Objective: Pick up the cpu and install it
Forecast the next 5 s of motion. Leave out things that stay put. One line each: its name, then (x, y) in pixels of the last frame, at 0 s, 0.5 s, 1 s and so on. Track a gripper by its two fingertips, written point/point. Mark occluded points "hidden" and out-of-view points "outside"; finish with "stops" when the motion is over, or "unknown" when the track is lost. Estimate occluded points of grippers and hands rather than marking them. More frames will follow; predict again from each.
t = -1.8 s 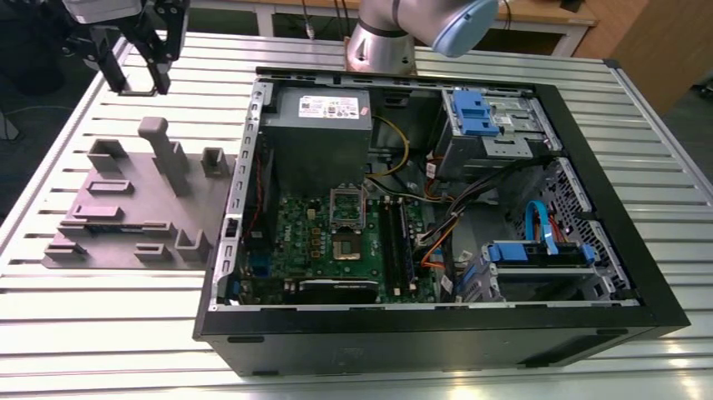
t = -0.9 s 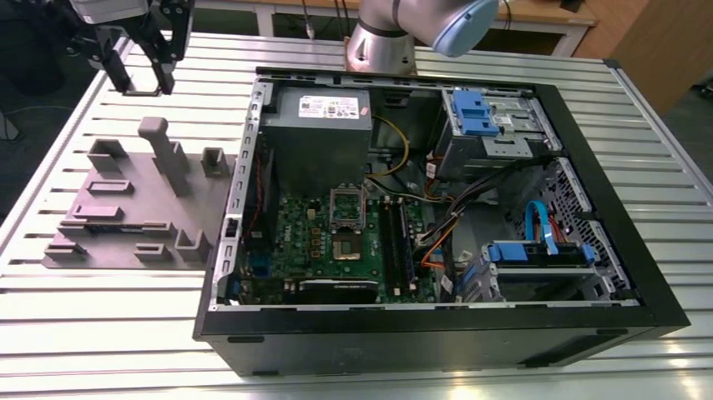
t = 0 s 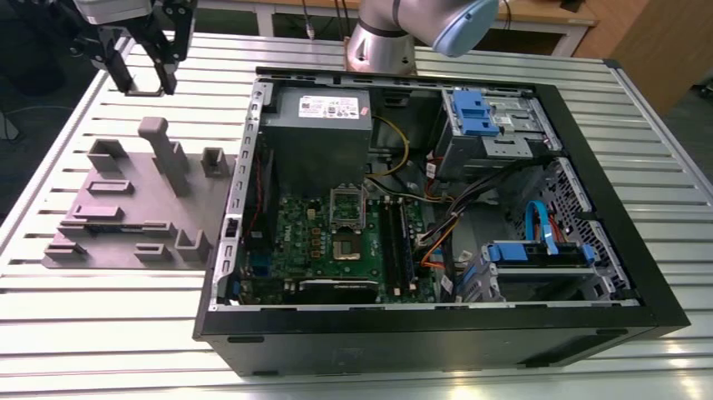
silver square CPU: (144, 83) (145, 83) (146, 83) (147, 83) (148, 83) (149, 84) (151, 84) (157, 84) (162, 84) (167, 85) (173, 85)
gripper: (169, 93)/(130, 91) (170, 93)/(131, 91) (171, 93)/(132, 92) (172, 93)/(133, 92) (173, 93)/(134, 92) (174, 93)/(135, 92) (176, 93)/(138, 92) (181, 93)/(142, 92) (186, 93)/(147, 92) (191, 93)/(152, 92) (195, 93)/(157, 92)

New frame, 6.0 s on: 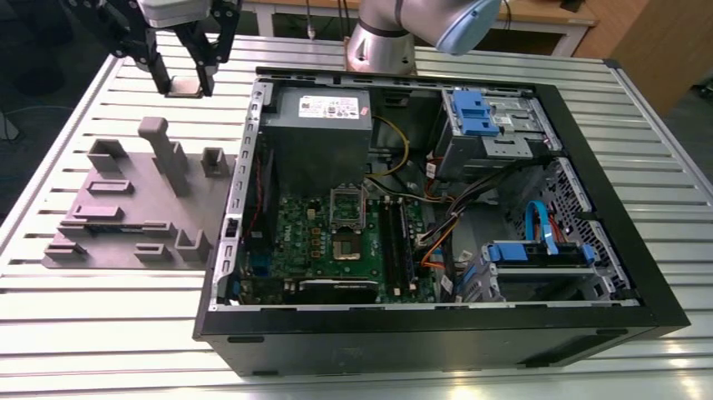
silver square CPU: (184, 86) (189, 86) (197, 87) (211, 87) (225, 87) (240, 88) (257, 88) (274, 89) (291, 90) (308, 91) (325, 93)
gripper: (206, 94)/(168, 93) (212, 94)/(174, 93) (218, 94)/(180, 93) (229, 95)/(192, 93) (244, 95)/(207, 94) (258, 95)/(221, 94) (273, 96)/(237, 95) (290, 96)/(254, 95) (307, 97)/(271, 96) (323, 97)/(288, 96) (347, 98)/(312, 97)

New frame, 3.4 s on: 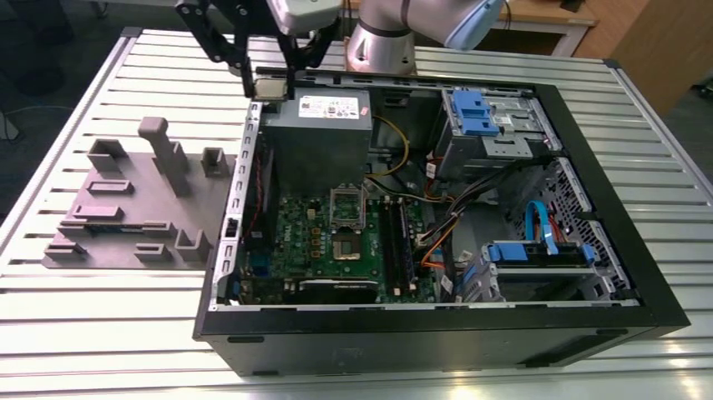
silver square CPU: (271, 89) (288, 90) (305, 91) (322, 92) (336, 94) (341, 99) (350, 100) (355, 100) (355, 100) (355, 106) (354, 112)
gripper: (287, 96)/(251, 95) (304, 97)/(268, 96) (320, 97)/(285, 96) (338, 98)/(303, 97) (354, 100)/(319, 98) (357, 104)/(322, 103) (372, 105)/(337, 104) (373, 105)/(338, 104) (373, 105)/(338, 104) (373, 107)/(338, 106) (373, 115)/(338, 114)

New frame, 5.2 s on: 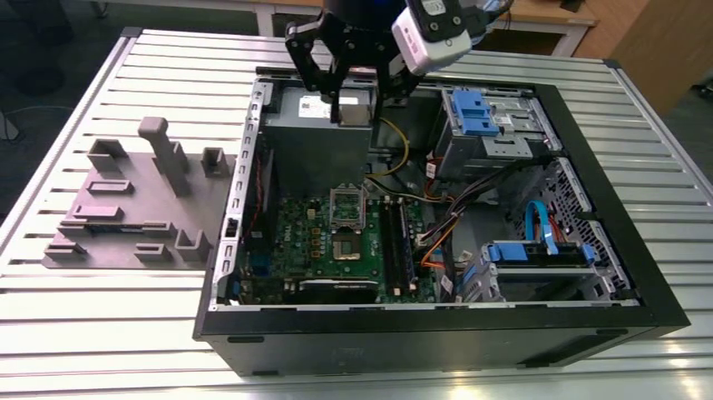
silver square CPU: (354, 114) (354, 120) (354, 126) (354, 132) (354, 139) (354, 143) (353, 149) (353, 151) stops
gripper: (372, 120)/(338, 119) (372, 131)/(338, 130) (372, 135)/(337, 135) (372, 137)/(338, 136) (373, 144)/(338, 144) (372, 149)/(338, 148) (371, 154)/(337, 154) stops

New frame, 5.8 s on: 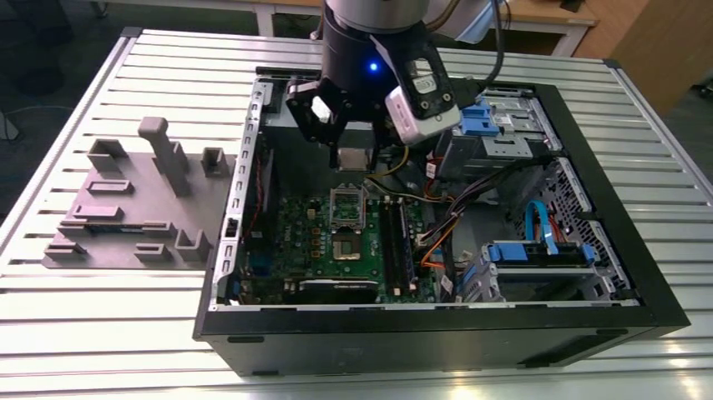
silver square CPU: (353, 160) (353, 164) (353, 165) (353, 166) (353, 168) (353, 170) (353, 172) (352, 175) (352, 178) (351, 182) (351, 185)
gripper: (371, 165)/(337, 164) (371, 171)/(338, 170) (371, 171)/(338, 170) (371, 172)/(338, 171) (371, 173)/(338, 172) (370, 176)/(338, 175) (370, 176)/(337, 175) (370, 179)/(337, 178) (369, 184)/(337, 183) (369, 187)/(337, 186) (368, 190)/(337, 189)

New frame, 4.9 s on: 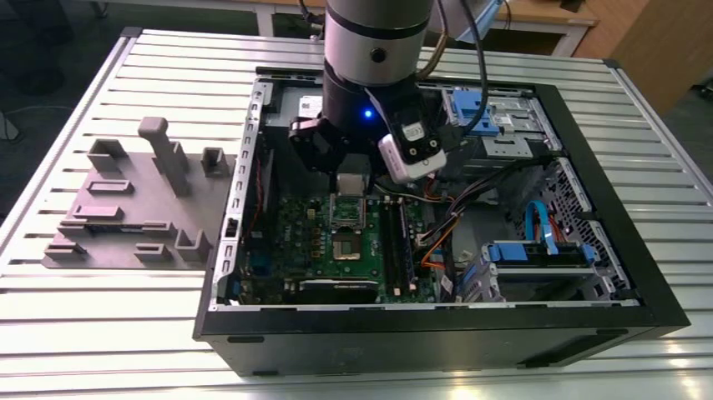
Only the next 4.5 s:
silver square CPU: (351, 184) (351, 189) (349, 193) (349, 198) (349, 206) (350, 211) (351, 217) (351, 221) (351, 226) (350, 229)
gripper: (368, 189)/(337, 188) (368, 194)/(337, 193) (367, 198)/(337, 197) (366, 203)/(337, 203) (366, 211)/(337, 210) (368, 215)/(338, 215) (368, 220)/(339, 219) (368, 226)/(339, 226) (368, 231)/(339, 230) (367, 234)/(339, 234)

